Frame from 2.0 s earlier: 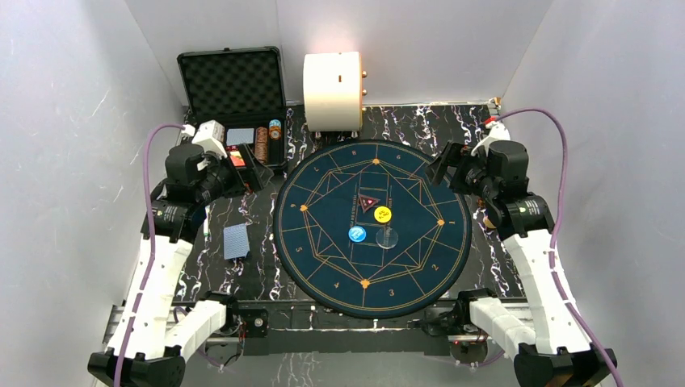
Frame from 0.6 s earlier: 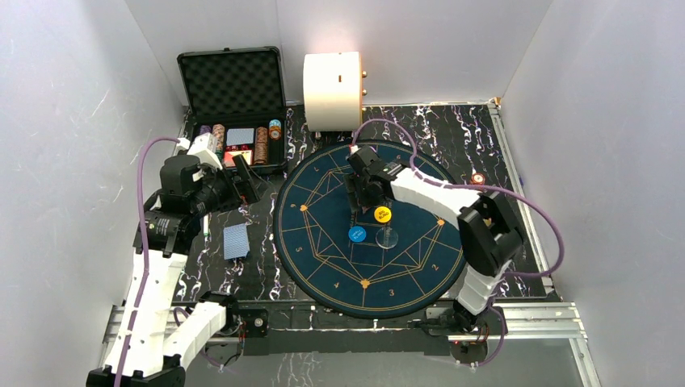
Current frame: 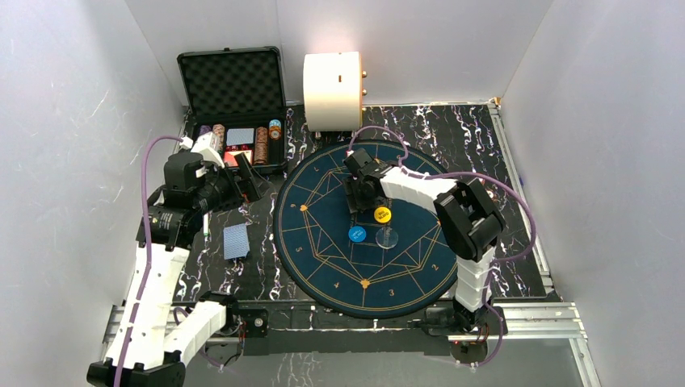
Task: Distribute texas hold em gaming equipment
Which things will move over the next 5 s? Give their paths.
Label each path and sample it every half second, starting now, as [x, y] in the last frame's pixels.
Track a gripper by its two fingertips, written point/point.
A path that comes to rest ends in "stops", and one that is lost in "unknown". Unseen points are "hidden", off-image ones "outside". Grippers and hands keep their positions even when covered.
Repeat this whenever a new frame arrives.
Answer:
clear round dealer button: [386, 237] [386, 237] [386, 237] [386, 237] [386, 237] [392, 235] [381, 236] [333, 248] [327, 249] stops
right gripper: [353, 211]/[371, 210] [331, 190]/[349, 188] [357, 213]/[378, 215] [370, 234]/[395, 231] [375, 242]/[399, 237] [381, 239]/[403, 236] [370, 242]/[392, 238] [323, 255]/[345, 249] [326, 247]/[348, 242] [342, 234]/[365, 230] [349, 237]/[368, 232]

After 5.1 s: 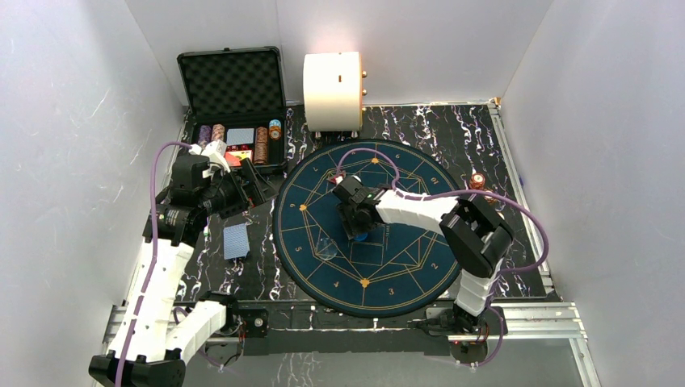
blue small blind button: [359, 234] hidden [411, 185] hidden hidden hidden [412, 185] stops
yellow big blind button: hidden [382, 214] [382, 214] [382, 214] [391, 219] [410, 237] [417, 258] stops
left gripper: [261, 205]/[275, 191] [263, 204]/[277, 190] [263, 204]/[277, 190] [263, 204]/[277, 190] [263, 203]/[277, 190] [263, 203]/[277, 190] [265, 201]/[280, 188] [274, 199]/[290, 186] [289, 202]/[305, 191] stops
right gripper: [350, 238]/[368, 233] [396, 177]/[414, 177] [399, 185]/[422, 184] [384, 199]/[410, 197] [381, 220]/[402, 218] [401, 237]/[422, 239] [418, 232]/[441, 241] [447, 182]/[469, 194] [463, 171]/[488, 176] [464, 175]/[488, 180] [465, 179]/[487, 183]

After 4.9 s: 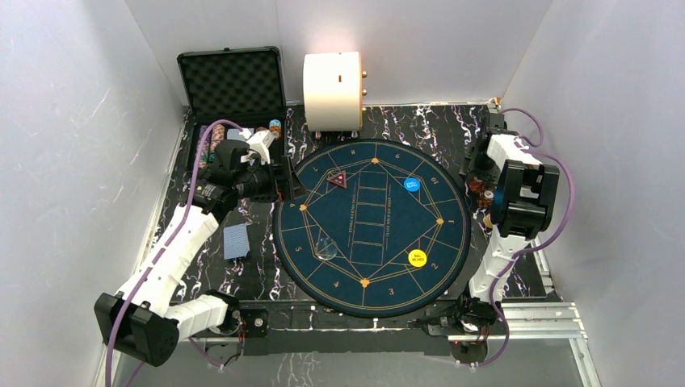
red poker chips: [477, 180] [477, 180] [477, 180] [475, 177] [457, 166] [420, 166] stops
right gripper: [464, 179]/[487, 183] [468, 180]/[486, 183] [470, 179]/[486, 182] [468, 176]/[484, 179] [449, 165]/[465, 167] [416, 161]/[434, 164] [426, 153]/[448, 163] [455, 165]/[479, 171] [463, 175]/[487, 180] [466, 181]/[486, 185] [469, 182]/[485, 185]

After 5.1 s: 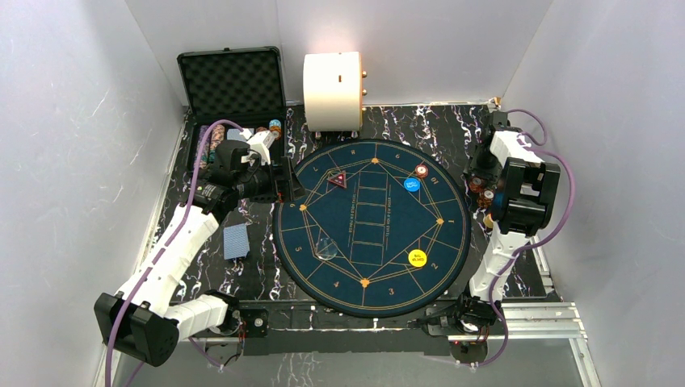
red poker chips: [476, 183] [476, 183] [444, 186] [435, 236] [437, 249] stops
right gripper: [469, 182]/[485, 185] [469, 182]/[485, 185] [436, 184]/[452, 188] [427, 231]/[444, 238] [428, 236]/[447, 244] [426, 201]/[449, 212] [468, 165]/[492, 172] [465, 175]/[488, 181] [465, 180]/[487, 185] stops

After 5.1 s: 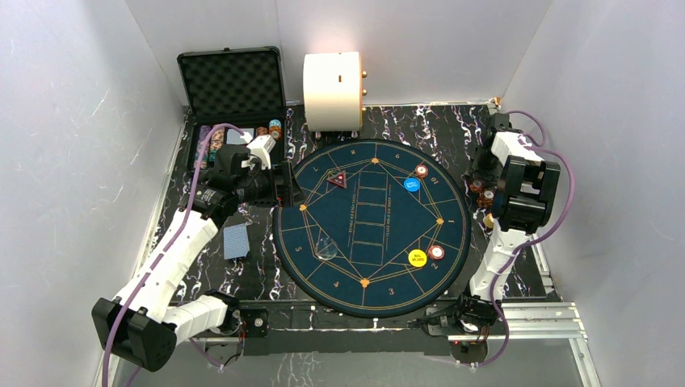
red poker chips: [475, 185] [477, 184] [416, 202] [323, 247] [306, 262] stops
left gripper: [290, 206]/[306, 197] [290, 206]/[306, 197] [272, 201]/[284, 189] [246, 196]/[257, 182] [242, 198]/[254, 184] [247, 197]/[258, 183] [261, 197]/[271, 184] [304, 213]/[314, 201] stops
right gripper: [468, 183]/[484, 187] [469, 181]/[485, 186] [408, 201]/[425, 202] [314, 249]/[331, 243] [297, 266]/[314, 258] [342, 224]/[361, 220] [416, 165]/[439, 169] [477, 180]/[500, 186] [476, 189]/[499, 195] stops

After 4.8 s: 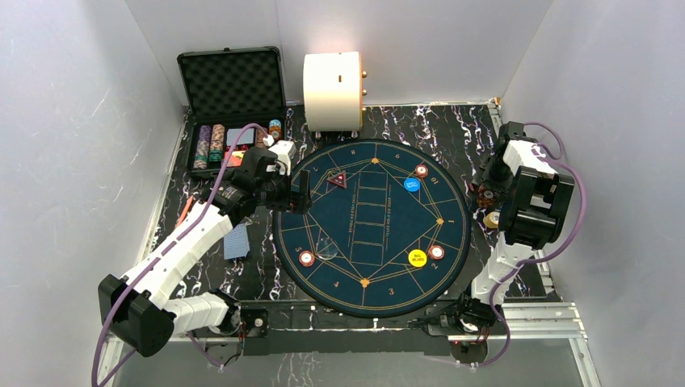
dark brown poker chips: [488, 196] [488, 196] [486, 190] [444, 176] [434, 179] stops
right gripper: [479, 192]/[497, 198] [481, 192]/[497, 198] [478, 187]/[494, 192] [436, 174]/[452, 177] [426, 177]/[442, 179] [422, 172]/[446, 176] [480, 168]/[502, 175] [479, 184]/[501, 189] [477, 191]/[499, 196] stops

